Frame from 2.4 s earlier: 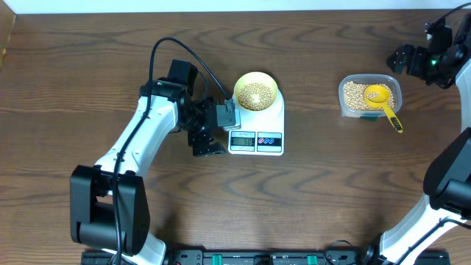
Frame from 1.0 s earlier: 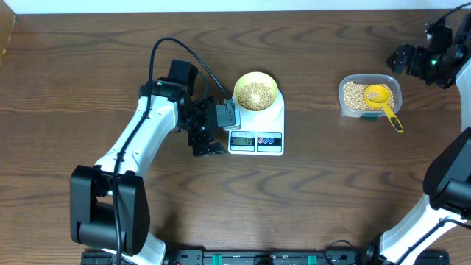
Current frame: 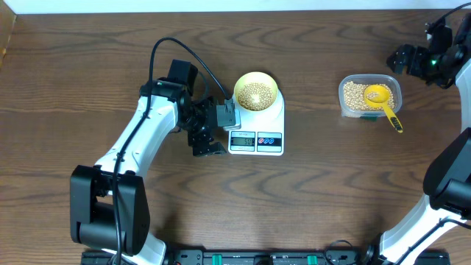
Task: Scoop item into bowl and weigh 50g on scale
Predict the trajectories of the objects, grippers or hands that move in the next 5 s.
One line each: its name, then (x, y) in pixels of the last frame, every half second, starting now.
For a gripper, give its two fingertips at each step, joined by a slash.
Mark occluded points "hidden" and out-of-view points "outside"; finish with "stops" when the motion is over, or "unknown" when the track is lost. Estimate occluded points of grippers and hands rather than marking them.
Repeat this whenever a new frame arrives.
robot's right gripper: (388, 61)/(420, 69) (396, 45)/(438, 48) (421, 72)/outside (394, 112)/(458, 100) (373, 139)/(436, 125) (360, 158)/(421, 142) (349, 152)/(400, 136) (337, 153)/(379, 137) (333, 157)/(372, 143) (337, 156)/(378, 141) (338, 156)/(379, 141)

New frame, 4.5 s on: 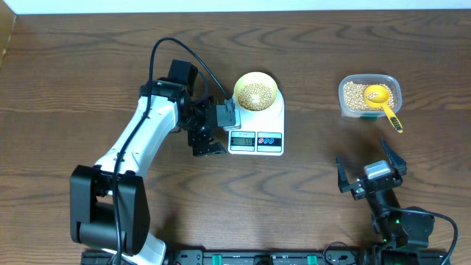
robot's left gripper: (222, 119)/(223, 151) (222, 119)/(223, 151) (222, 119)/(223, 151) (221, 123)/(223, 155) (220, 83)/(234, 113) (181, 43)/(214, 65) (144, 44)/(194, 71) (132, 96)/(183, 117) (112, 137)/(164, 146) (105, 146)/(159, 153) (85, 143)/(135, 141)

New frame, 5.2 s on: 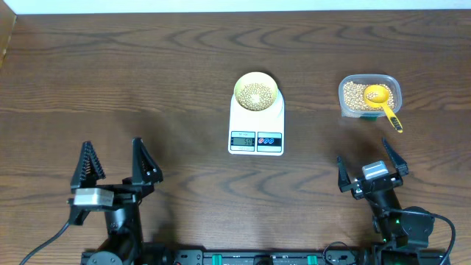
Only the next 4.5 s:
robot's left gripper: (90, 141)/(136, 138) (103, 141)/(145, 138) (122, 147)/(159, 140) (128, 153)/(163, 145) stops

